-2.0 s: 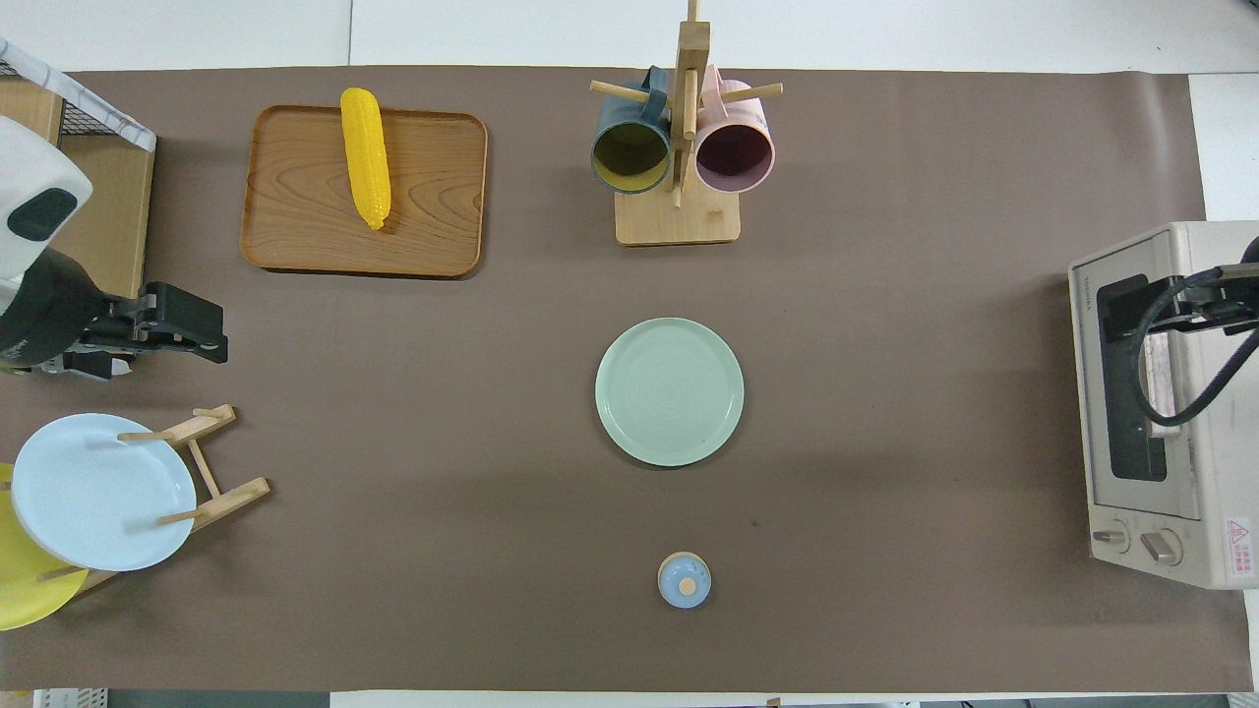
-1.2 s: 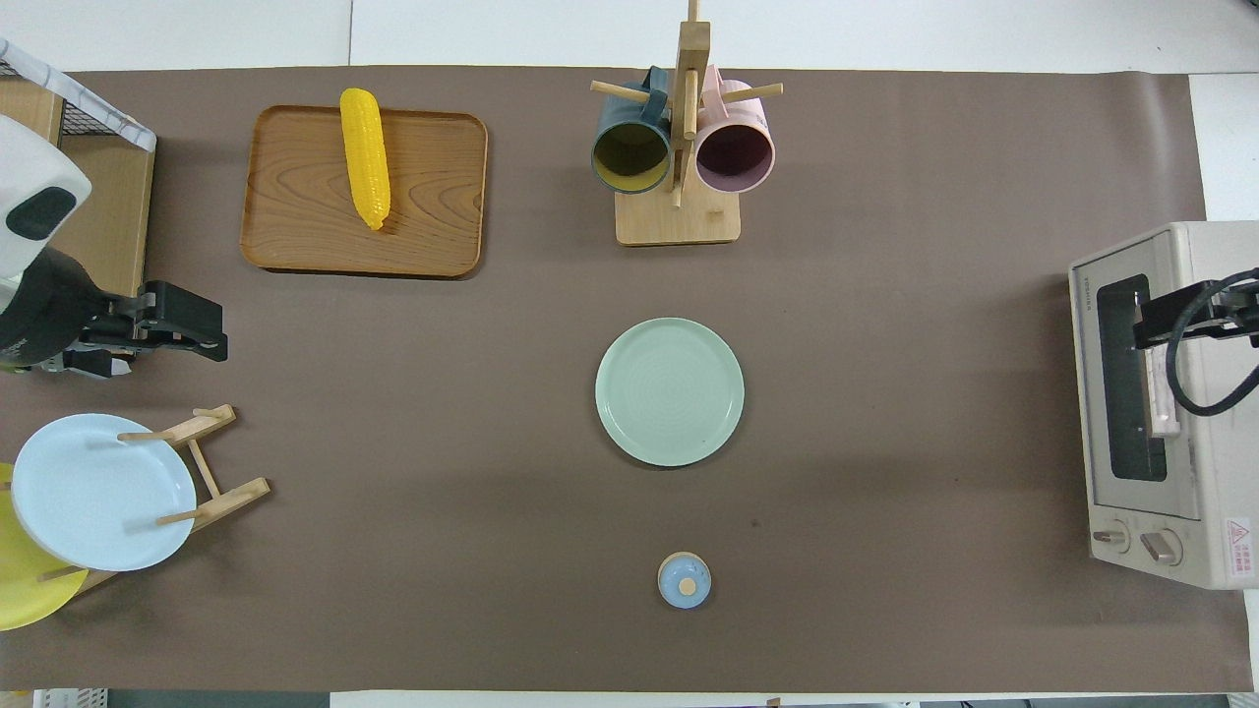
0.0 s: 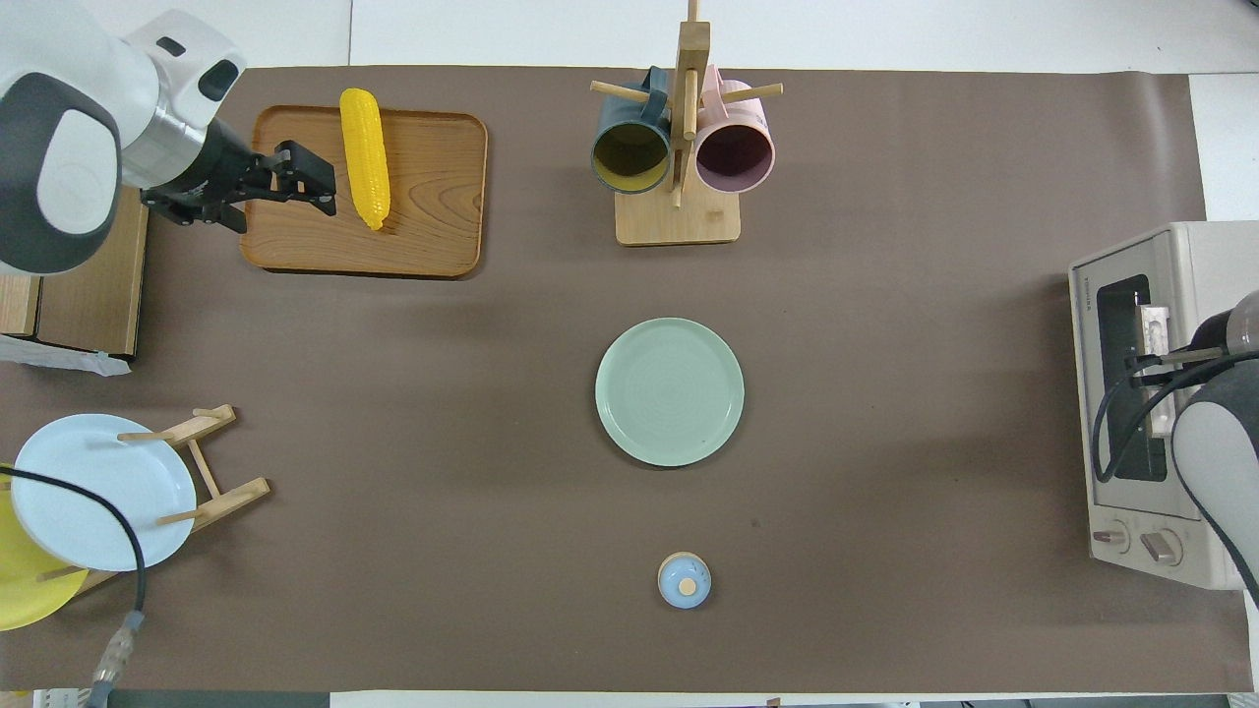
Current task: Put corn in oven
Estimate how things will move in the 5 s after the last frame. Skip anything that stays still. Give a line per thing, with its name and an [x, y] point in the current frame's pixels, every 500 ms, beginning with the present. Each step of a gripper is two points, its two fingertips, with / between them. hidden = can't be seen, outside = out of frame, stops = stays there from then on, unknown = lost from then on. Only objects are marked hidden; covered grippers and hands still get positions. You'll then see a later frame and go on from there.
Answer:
yellow corn cob: [366, 157] [366, 157] [366, 157] [366, 157] [363, 159] [354, 164] [359, 186] [458, 303] [614, 402] [656, 415] [668, 405]
toaster oven door: [1131, 374] [1131, 374] [1131, 374] [1124, 374] [1096, 376] [1057, 381] [1026, 385] stops
robot's left gripper: [322, 198]/[239, 215] [370, 152]/[299, 168] [377, 138]/[309, 152] [388, 143]/[323, 156] [389, 146]/[331, 157] [362, 147]/[327, 154] [371, 175]/[332, 184] [477, 289]/[435, 302] [637, 384]/[598, 394] [682, 390]/[644, 397] [695, 386]/[657, 393]
robot's right gripper: [1155, 377]/[1154, 377] [1160, 380]/[1159, 380] [1166, 384]/[1165, 385] [1159, 384]/[1158, 384] [1092, 384]/[1091, 384] [985, 387]/[984, 387] [952, 390]/[951, 390] [948, 391]/[947, 391] [923, 398]/[923, 398] [909, 384]/[878, 388] [930, 367]/[859, 379]

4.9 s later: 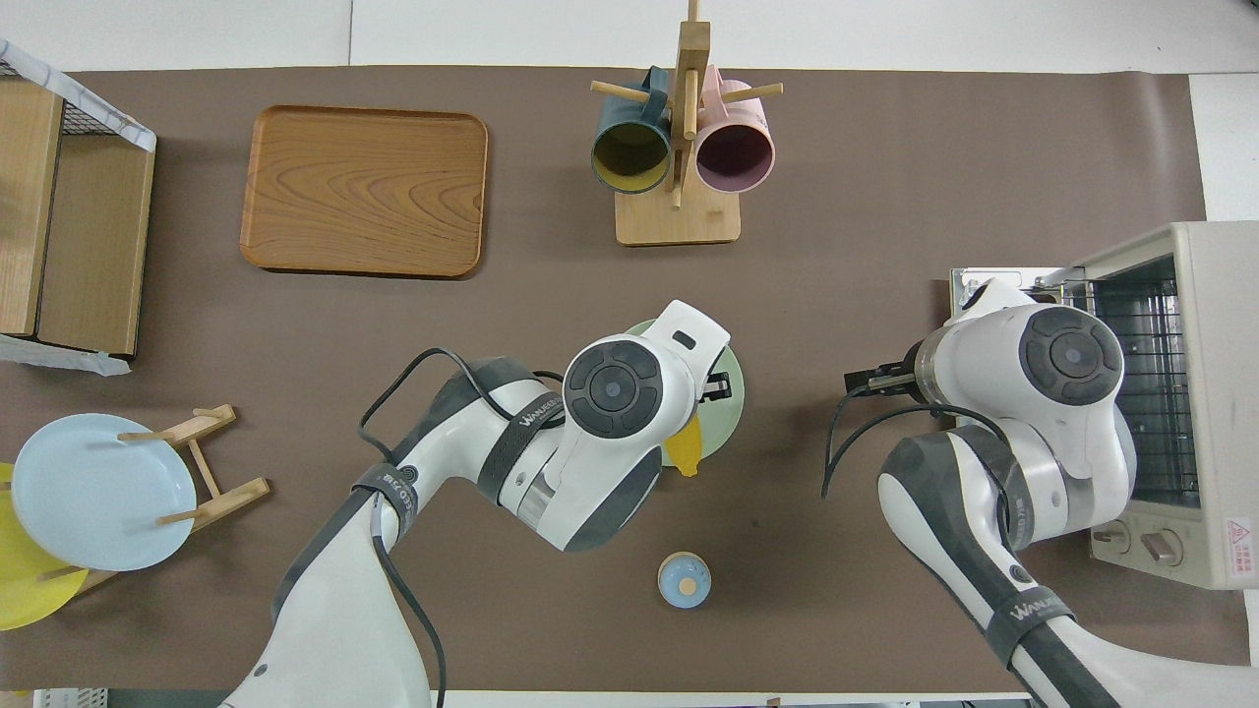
yellow corn cob: [669, 405] [667, 405] [665, 398] [663, 393] [663, 393] [667, 392] [669, 389] [665, 402] [730, 401] [864, 373] [931, 360]
pale green plate: [669, 391] [669, 391] [669, 391] [669, 391] [669, 391] [669, 391] [669, 391] [670, 402] [730, 401] [861, 381] [926, 372]
robot's left gripper: [694, 385]/[657, 392] [694, 386]/[654, 393] [683, 360]/[611, 375] [523, 292]/[442, 321] [313, 279]/[221, 306] [254, 354]/[151, 373] [236, 310]/[127, 330] [247, 324]/[140, 337] [251, 325]/[145, 337] stops
robot's right gripper: [933, 370]/[863, 381] [918, 373]/[847, 387] [914, 368]/[842, 380] [853, 350]/[774, 358] [624, 381]/[550, 386] [614, 424]/[547, 434] [621, 431]/[575, 439] [610, 432]/[603, 433] [648, 420]/[646, 421] [762, 376]/[759, 376] [914, 386]/[912, 387]

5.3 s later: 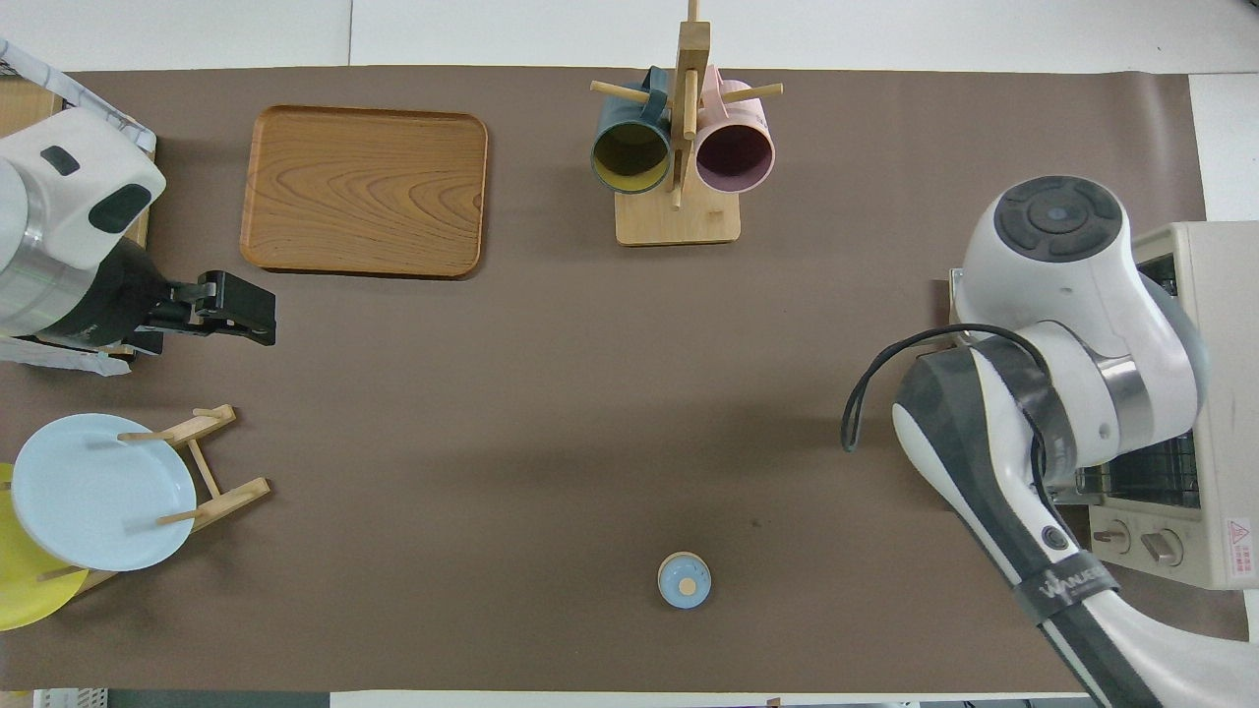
toaster oven door: [1021, 385] [1021, 385] [1021, 385] [1021, 385] [1021, 385] [1021, 385] [1021, 385] [1021, 385] [1031, 385] [1061, 381] [1113, 374]
robot's left gripper: [259, 327]/[153, 337] [258, 327]/[152, 337] [254, 326]/[147, 337] [250, 325]/[143, 337] [250, 325]/[143, 337] [237, 325]/[130, 338] stops
robot's right gripper: [979, 384]/[977, 385] [1046, 377]/[1044, 377] [1058, 387]/[1055, 387] [1072, 385]/[1033, 391] [987, 359]/[982, 360] [931, 369]/[930, 369] [937, 379]/[937, 379] [942, 382]/[942, 382] [954, 380]/[953, 380] [1013, 369]/[1012, 369] [1138, 363]/[1137, 363]

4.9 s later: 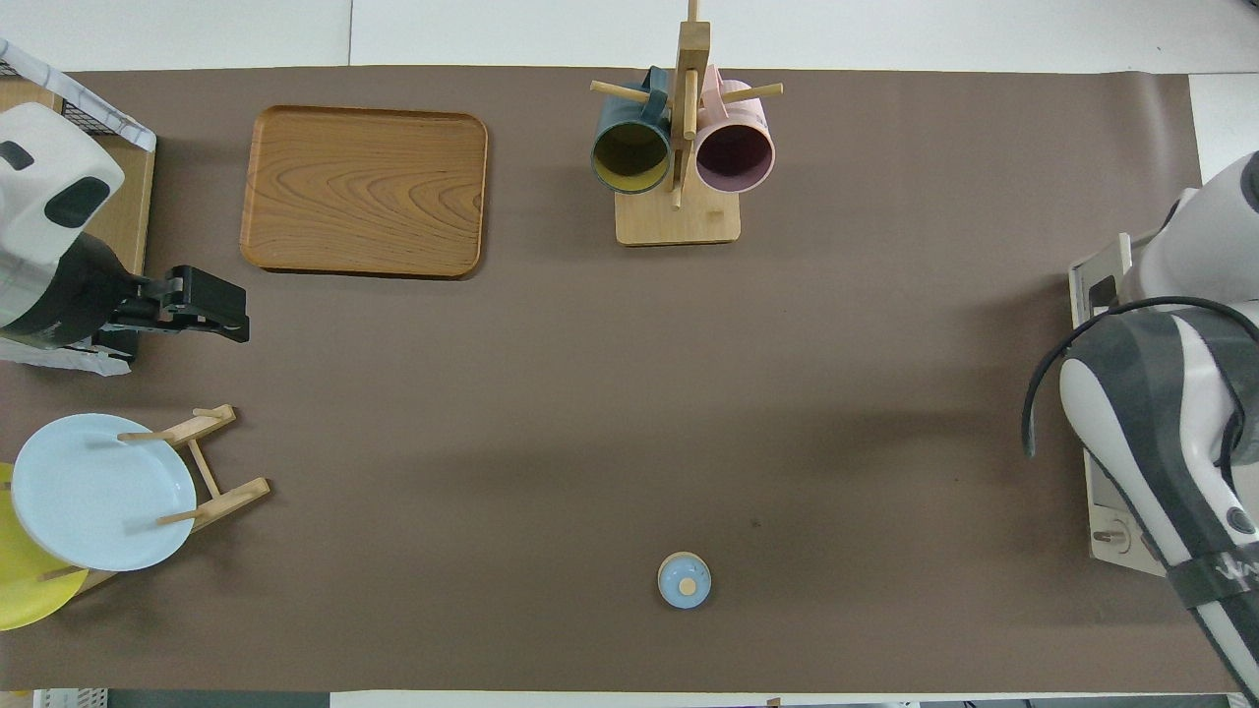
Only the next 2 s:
robot's right gripper: [1112, 364]/[1111, 364] [1183, 365]/[1159, 372] [1216, 312]/[1113, 338] [1198, 330]/[1093, 345] [1195, 331]/[1089, 345]

